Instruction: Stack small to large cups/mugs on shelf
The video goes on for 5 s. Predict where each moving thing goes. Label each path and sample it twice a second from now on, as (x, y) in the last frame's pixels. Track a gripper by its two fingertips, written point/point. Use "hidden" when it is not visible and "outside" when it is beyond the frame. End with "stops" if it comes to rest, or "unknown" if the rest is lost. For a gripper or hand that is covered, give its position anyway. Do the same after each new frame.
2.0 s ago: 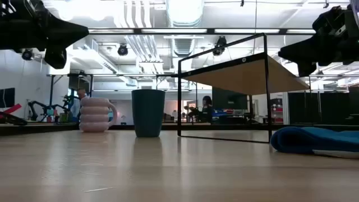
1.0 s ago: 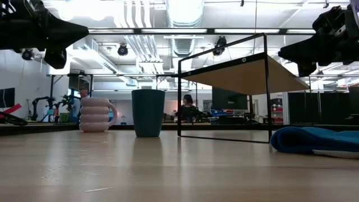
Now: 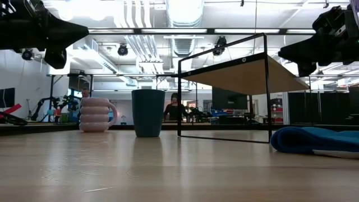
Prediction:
robot's left gripper: (89, 34)/(89, 33) (89, 25)/(89, 24) outside outside outside (124, 2)/(124, 1) (144, 21)/(144, 21) (154, 56)/(155, 55) (158, 82)/(159, 81) (159, 86)/(161, 85) (158, 92)/(161, 91)
robot's right gripper: (279, 52)/(277, 54) (279, 44)/(278, 48) outside outside outside outside outside outside outside outside outside

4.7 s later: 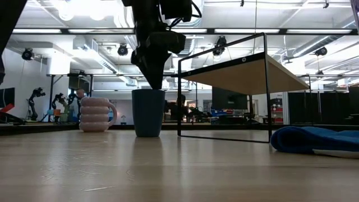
dark teal cup: (148, 112) (139, 113) (133, 113) stops
robot's left gripper: (157, 89)/(159, 88) (158, 90)/(161, 89) (153, 82)/(156, 81) (142, 84)/(146, 82) (144, 85)/(148, 83) (144, 95)/(148, 94) (137, 86)/(137, 86) (142, 64)/(142, 64) (142, 86)/(146, 84) (141, 91)/(144, 90) (140, 98)/(143, 98)

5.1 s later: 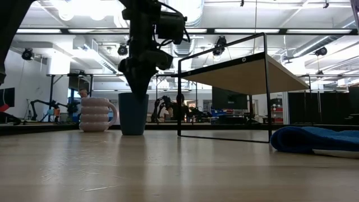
dark teal cup: (134, 113) (134, 83) (141, 49) (173, 11) (202, 20) (211, 30) (212, 35) (214, 39) (216, 42) (219, 47) (220, 46)
robot's left gripper: (139, 99)/(142, 98) (124, 92)/(124, 92) (147, 21)/(147, 21) outside outside (202, 13)/(202, 13) (201, 16)/(201, 16) (201, 26)/(201, 26) (209, 21)/(209, 21) (210, 34)/(211, 32) (220, 23)/(220, 20)
robot's right gripper: outside outside outside outside/(250, 1) outside/(257, 1) (256, 2)/(258, 4) (261, 23)/(263, 26) (246, 33)/(248, 36) (238, 40)/(240, 43) (240, 44)/(242, 47) (238, 56)/(240, 58)

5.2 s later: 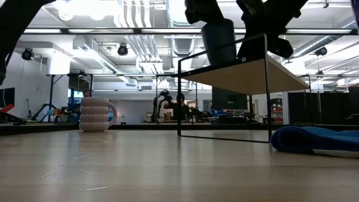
pink ribbed mug: (96, 114) (96, 114) (96, 114) (96, 114) (96, 114) (96, 114) (96, 114) (96, 114) (94, 114) (108, 96) (129, 97)
robot's left gripper: (220, 23)/(221, 20) (224, 19)/(225, 16) outside (149, 9)/(151, 7) (119, 64)/(121, 64) (101, 90)/(103, 91) (103, 96)/(105, 96) (100, 105)/(103, 105) (100, 107)/(101, 107) (112, 83)/(112, 83) (133, 44)/(133, 43)
robot's right gripper: (237, 58)/(240, 61) (238, 55)/(240, 58) (254, 19)/(255, 23) outside outside outside stops

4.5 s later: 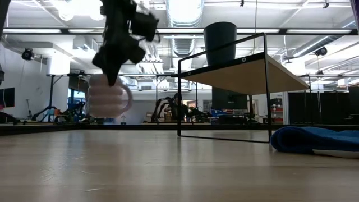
pink ribbed mug: (108, 96) (129, 97) (150, 97) (168, 98) (172, 99) (169, 104) stops
robot's left gripper: (112, 83)/(112, 83) (133, 44)/(133, 43) (175, 46)/(175, 44) (170, 60)/(172, 56) (177, 63)/(179, 59) (176, 75)/(178, 72) (176, 76)/(180, 70) (174, 67)/(180, 57) outside outside outside

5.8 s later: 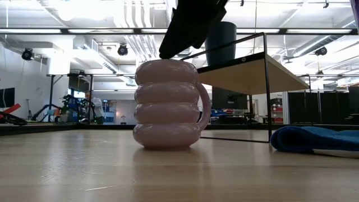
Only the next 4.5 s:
pink ribbed mug: (170, 105) (170, 105) (170, 105) (173, 105) (180, 105) (192, 83) (207, 49) (223, 14) (266, 1) (295, 0)
robot's right gripper: (162, 55)/(162, 58) (166, 53)/(166, 56) (167, 52)/(167, 55) (171, 67)/(171, 69) (174, 83)/(173, 85) (170, 80)/(170, 81) outside outside outside outside

